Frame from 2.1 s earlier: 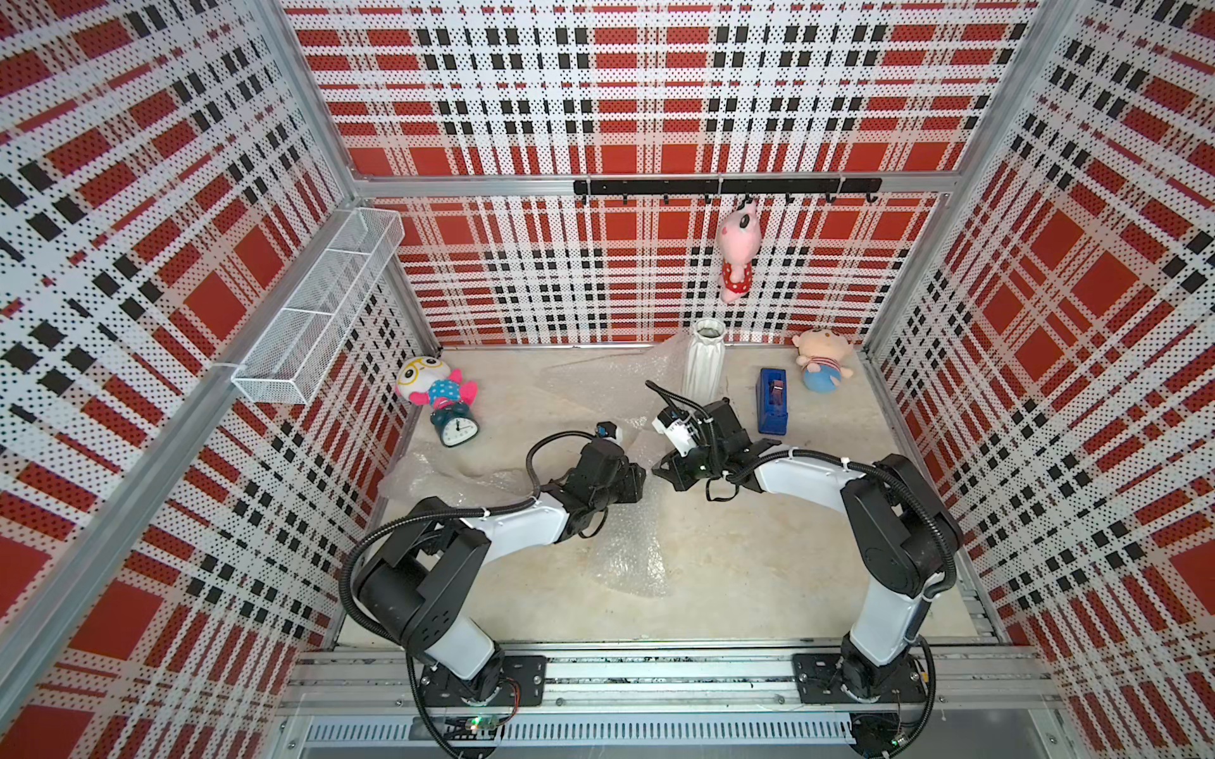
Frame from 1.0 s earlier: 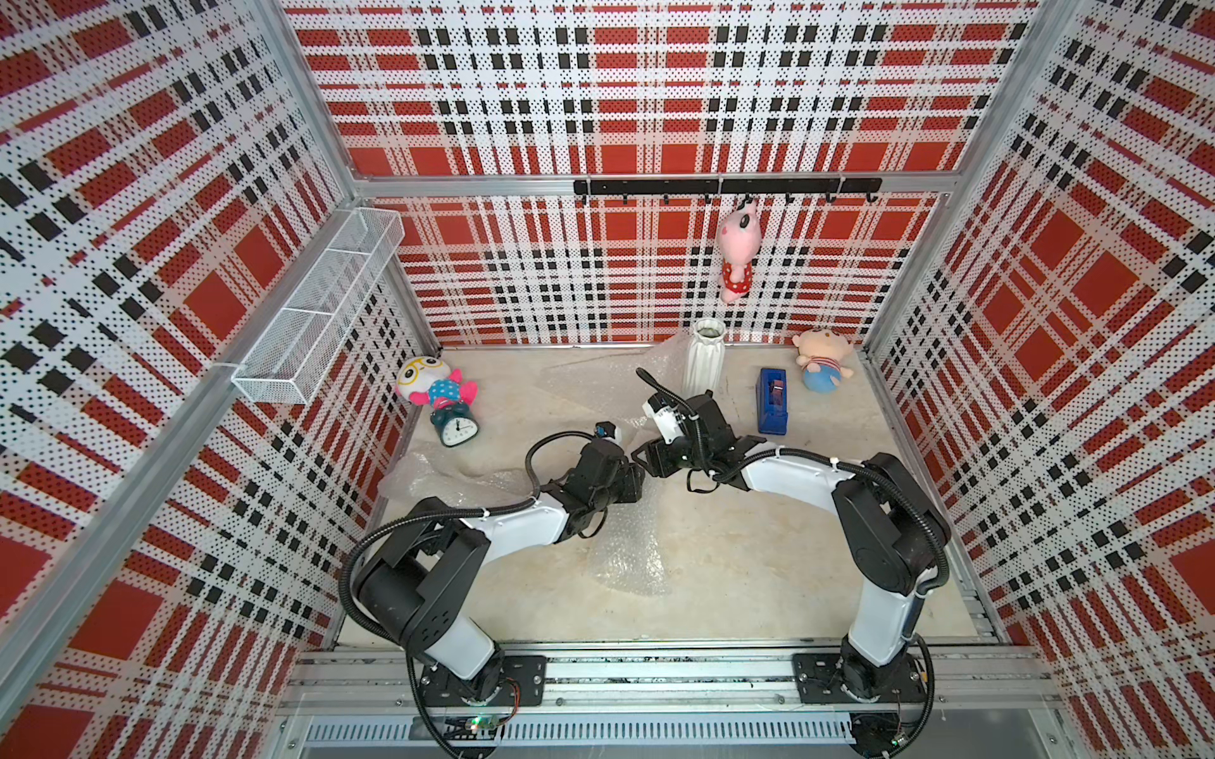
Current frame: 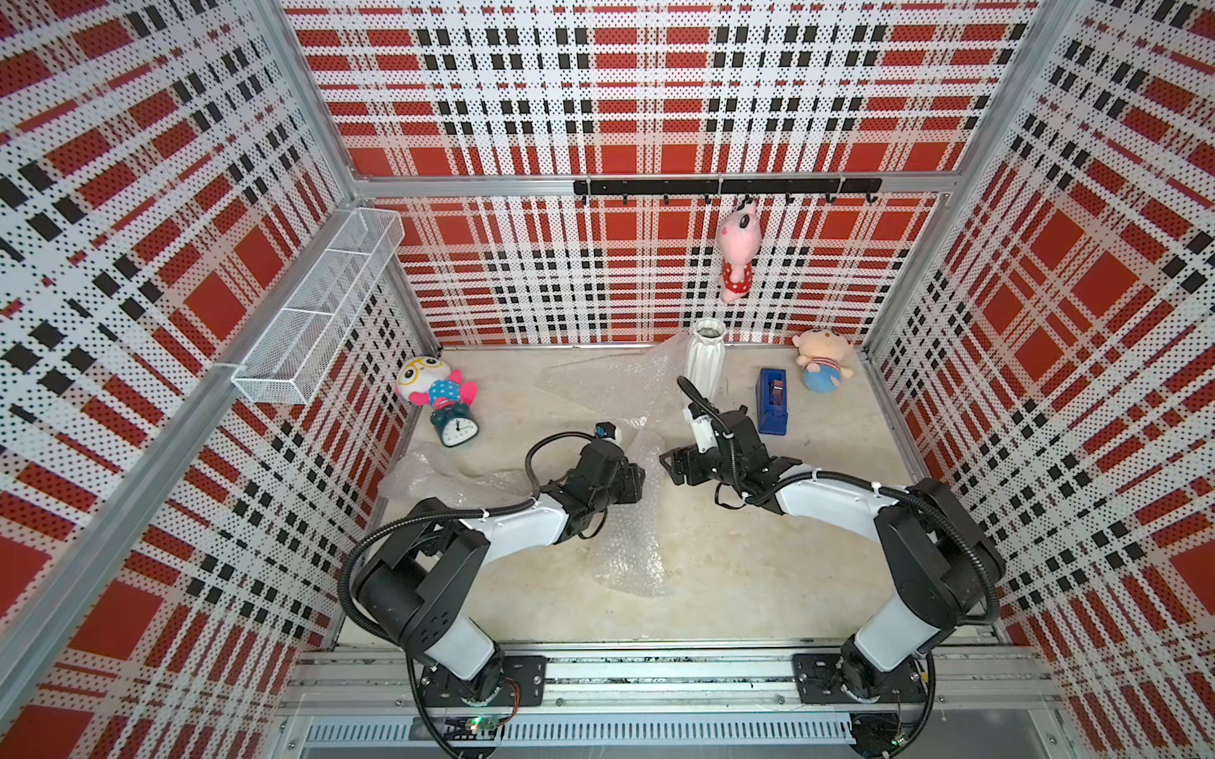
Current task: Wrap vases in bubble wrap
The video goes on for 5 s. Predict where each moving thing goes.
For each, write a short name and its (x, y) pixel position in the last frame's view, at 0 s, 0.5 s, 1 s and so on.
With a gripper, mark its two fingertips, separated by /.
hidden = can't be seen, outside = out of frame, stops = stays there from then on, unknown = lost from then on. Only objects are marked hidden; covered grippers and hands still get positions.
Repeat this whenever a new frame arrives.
robot's right gripper: (660, 459)/(690, 449) (643, 451)/(671, 441) (633, 444)/(662, 431) (646, 437)/(679, 422) (660, 471)/(690, 458) (660, 470)/(691, 457) (654, 478)/(684, 466) stops

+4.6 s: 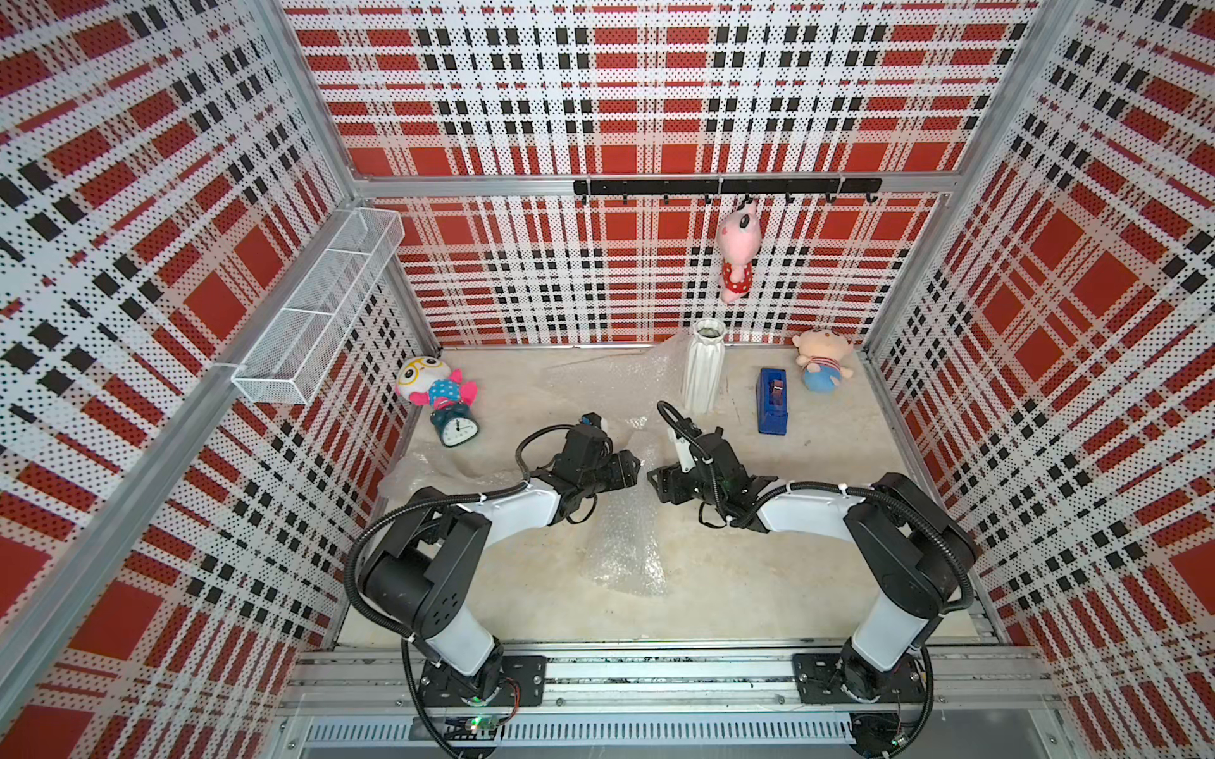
robot's right gripper: (649, 476)/(676, 466) (651, 471)/(681, 461) (738, 425)/(767, 427) (782, 402)/(799, 411) (774, 398)/(783, 403) (775, 399)/(778, 402) (776, 399)/(776, 399) (782, 398)/(782, 398) (779, 434)/(779, 435) (764, 426)/(765, 426) (769, 431)/(770, 432)

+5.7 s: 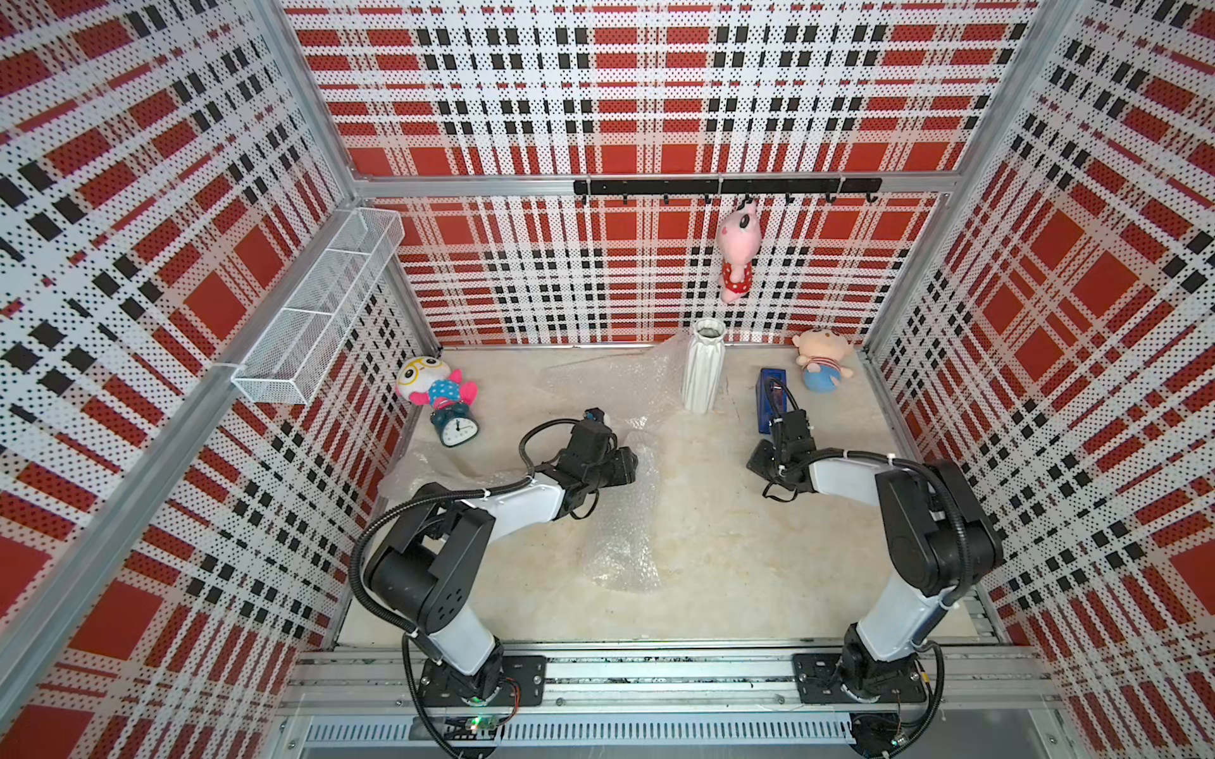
robot's left gripper: (612, 463)/(637, 460) (639, 465)/(664, 467) stops
robot's right gripper: (760, 463)/(761, 463) (723, 437)/(724, 436) (669, 509)/(670, 508) (654, 515)/(654, 514) (640, 508)/(643, 502) (642, 504)/(656, 487) (633, 499)/(657, 478) (633, 496)/(667, 472) (650, 509)/(683, 489) (646, 518)/(678, 497) (646, 524)/(680, 503)

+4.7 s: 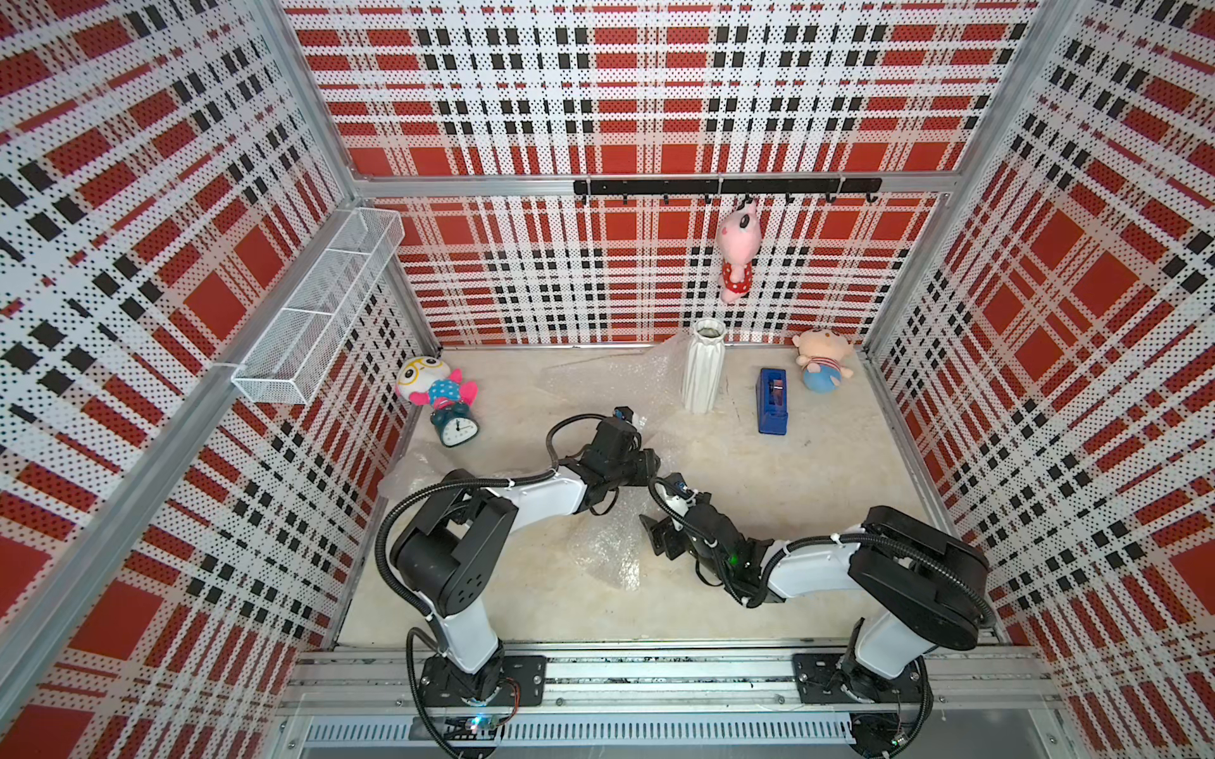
bubble-wrapped vase bundle: (626, 507) (626, 507) (626, 507) (626, 507) (626, 507) (626, 507) (626, 508) (625, 507) (594, 479) (541, 427) (539, 416)
robot's left gripper: (635, 462)/(658, 462) (632, 462)/(656, 461) (632, 462)/(655, 461) (631, 462)/(655, 461) (631, 462)/(654, 461) (624, 463)/(657, 461) (617, 459)/(662, 464) (621, 492)/(664, 503) (565, 466)/(598, 460) (501, 417)/(527, 399) (497, 411)/(532, 389)
robot's right gripper: (641, 518)/(673, 497) (642, 514)/(682, 495) (624, 488)/(663, 486) (627, 498)/(665, 495) (627, 495)/(663, 493) (647, 498)/(679, 492) (690, 490)/(729, 479) (691, 496)/(731, 484) (694, 494)/(735, 482) (710, 479)/(753, 478) (669, 439)/(704, 441)

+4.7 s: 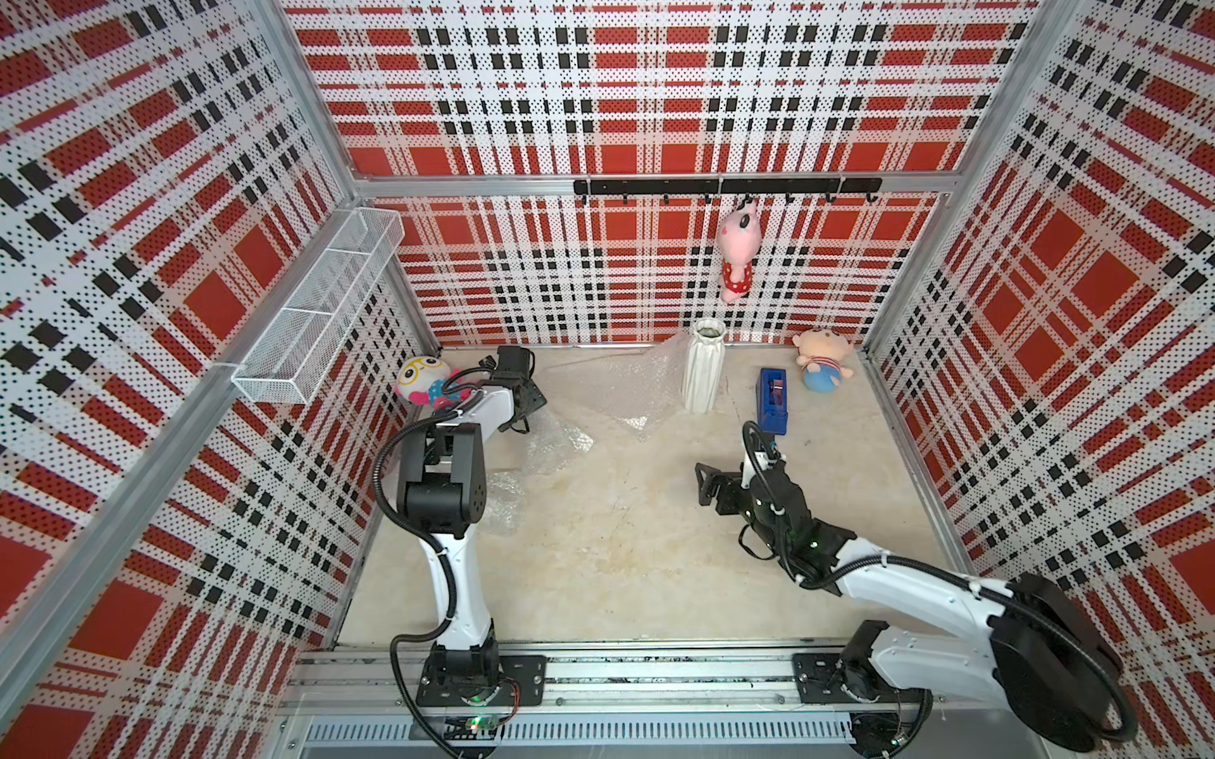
clear bubble wrap sheet: (621, 376) (621, 376) (621, 376) (621, 376) (621, 376) (621, 376) (628, 389) (664, 455) (672, 495) (679, 499) (683, 501)
robot's left gripper: (505, 415)/(531, 398) (505, 401)/(541, 379) (523, 423)/(567, 402) (517, 441)/(558, 418) (519, 442)/(559, 419) (525, 449)/(566, 427) (528, 453)/(569, 432) (568, 471)/(613, 459) (604, 478)/(648, 474) (615, 518)/(659, 515) (611, 520)/(655, 508)
robot's right gripper: (699, 466)/(742, 466) (656, 426)/(685, 430) (639, 404)/(659, 408) (633, 405)/(652, 410) (634, 402)/(653, 409) (635, 391)/(636, 391) (659, 398)/(659, 398) (717, 527)/(718, 527) (741, 546)/(742, 546) (740, 497)/(785, 506) (711, 415)/(753, 408)

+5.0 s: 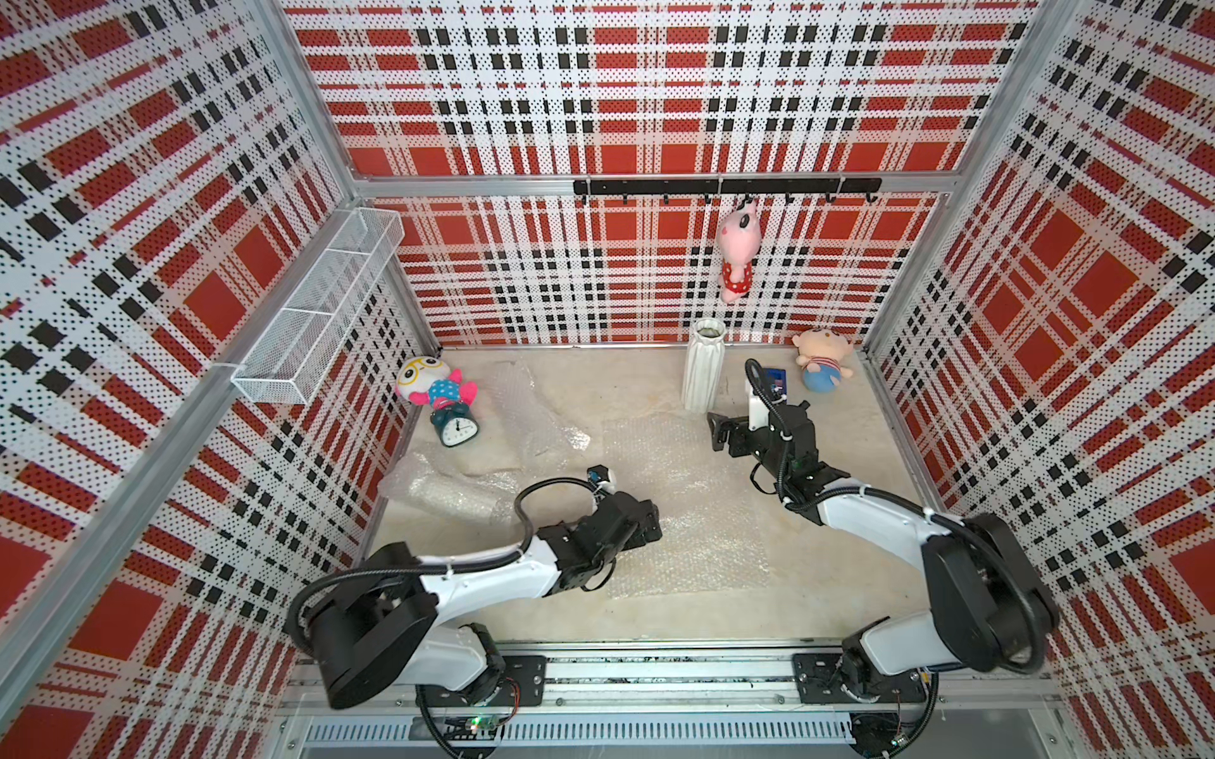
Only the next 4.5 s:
white ribbed vase: (704, 366) (704, 364) (704, 363) (704, 361) (706, 362) (713, 375) (707, 438) (696, 490) (689, 516) (687, 522)
robot's left gripper: (611, 520)/(655, 509) (551, 491)/(591, 473) (551, 493)/(590, 474) (551, 492)/(590, 474) (550, 491)/(589, 474) (556, 494)/(595, 478) (557, 495)/(597, 479) (550, 496)/(588, 478) (538, 497)/(575, 477) (530, 498)/(567, 477)
robot's right gripper: (711, 415)/(753, 409) (687, 378)/(726, 365) (687, 357)/(726, 347) (688, 354)/(724, 348) (690, 354)/(723, 346) (708, 360)/(744, 345) (690, 454)/(720, 420) (689, 534)/(698, 492) (670, 545)/(671, 503) (667, 555)/(665, 514)

